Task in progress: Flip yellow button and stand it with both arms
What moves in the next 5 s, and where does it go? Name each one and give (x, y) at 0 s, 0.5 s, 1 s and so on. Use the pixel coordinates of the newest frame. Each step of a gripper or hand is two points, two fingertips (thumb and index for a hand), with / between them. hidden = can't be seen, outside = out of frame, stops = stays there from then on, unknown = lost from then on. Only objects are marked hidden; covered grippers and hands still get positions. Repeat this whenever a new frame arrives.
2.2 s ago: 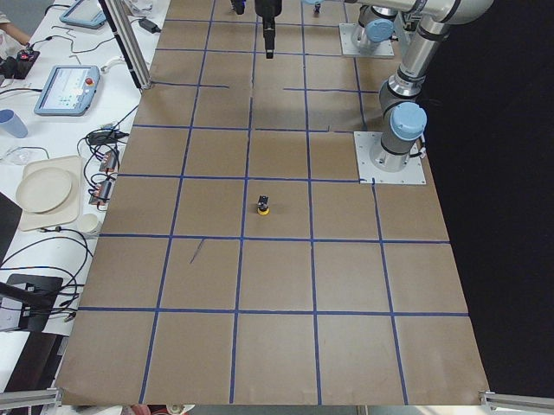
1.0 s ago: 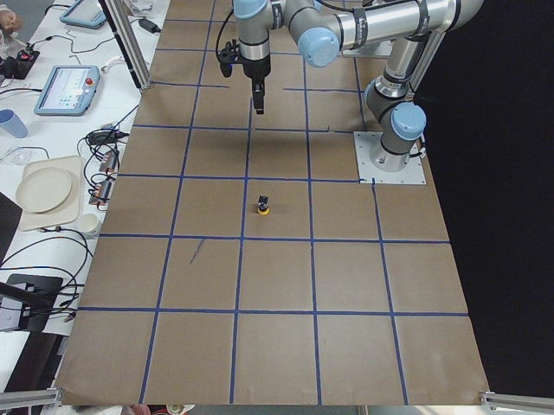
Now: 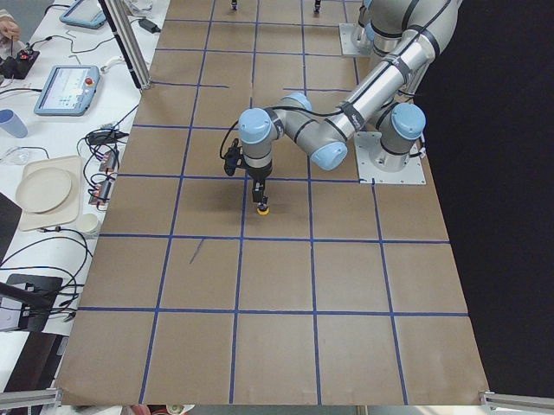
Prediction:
yellow push button with black body: (263, 206) (263, 206) (263, 206) (263, 206) (263, 206) (263, 206) (261, 204) (260, 199) (261, 160) hidden hidden
person's hand: (12, 35)/(18, 39) (17, 38)/(22, 41) (21, 41)/(27, 44) (26, 43)/(31, 47) (32, 39)/(37, 43) (38, 36)/(43, 39) (31, 42)/(35, 45) (23, 46)/(28, 50) (17, 36)/(22, 38) (21, 41)/(25, 44) (24, 47)/(29, 49)
robot's left gripper: (261, 201)/(264, 179) (267, 209)/(269, 186) (265, 213)/(269, 191) (265, 213)/(268, 192) (264, 213)/(267, 194) (263, 213)/(265, 195) (263, 210)/(265, 200) (259, 202)/(261, 193) (261, 161)/(263, 151) (261, 100)/(262, 89) (265, 42)/(265, 31)

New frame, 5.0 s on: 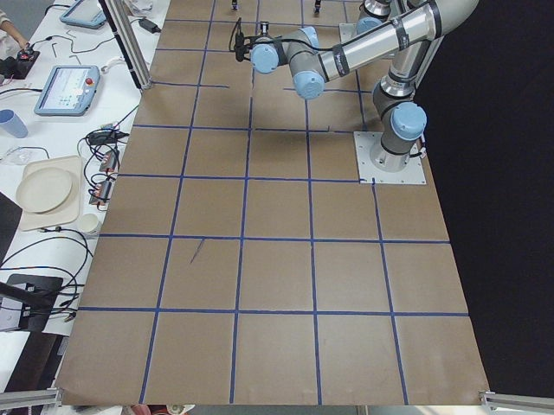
robot's left gripper: (264, 46)/(264, 34) (272, 18)/(272, 7) (274, 9)/outside (274, 3)/outside (274, 2)/outside (274, 2)/outside (274, 1)/outside (275, 0)/outside (274, 1)/outside (274, 9)/outside (259, 31)/(254, 4)

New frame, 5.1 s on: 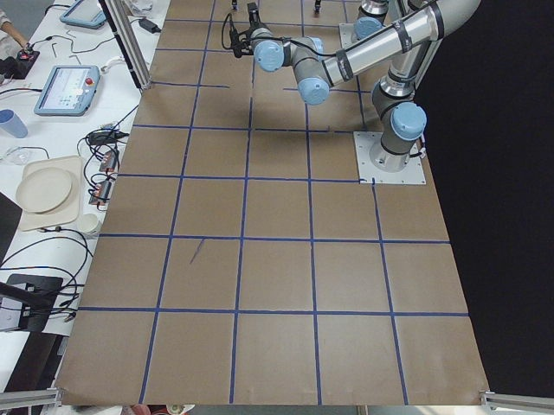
person's hand: (24, 47)/(29, 49) (24, 47)/(29, 49) (24, 47)/(29, 49) (24, 47)/(29, 49) (24, 47)/(29, 49) (24, 47)/(29, 49) (24, 47)/(29, 49) (24, 47)/(29, 49) (21, 44)/(26, 47) (14, 40)/(21, 43) (12, 38)/(19, 41)
robot's left gripper: (255, 39)/(250, 13) (250, 86)/(244, 62) (253, 97)/(248, 77) (256, 62)/(258, 44) (260, 66)/(263, 48) (263, 71)/(264, 53) stops
robot's right gripper: outside outside outside outside outside outside (269, 1)/outside (270, 3)/(263, 2) (271, 5)/(261, 2) outside outside

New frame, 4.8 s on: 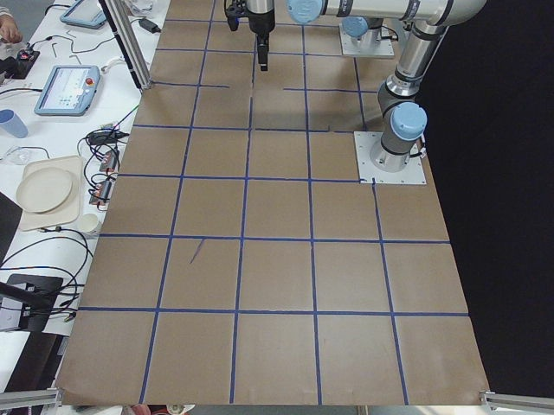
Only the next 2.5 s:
person's hand: (10, 37)/(17, 41) (16, 39)/(22, 42) (21, 41)/(26, 44) (26, 42)/(30, 46) stops

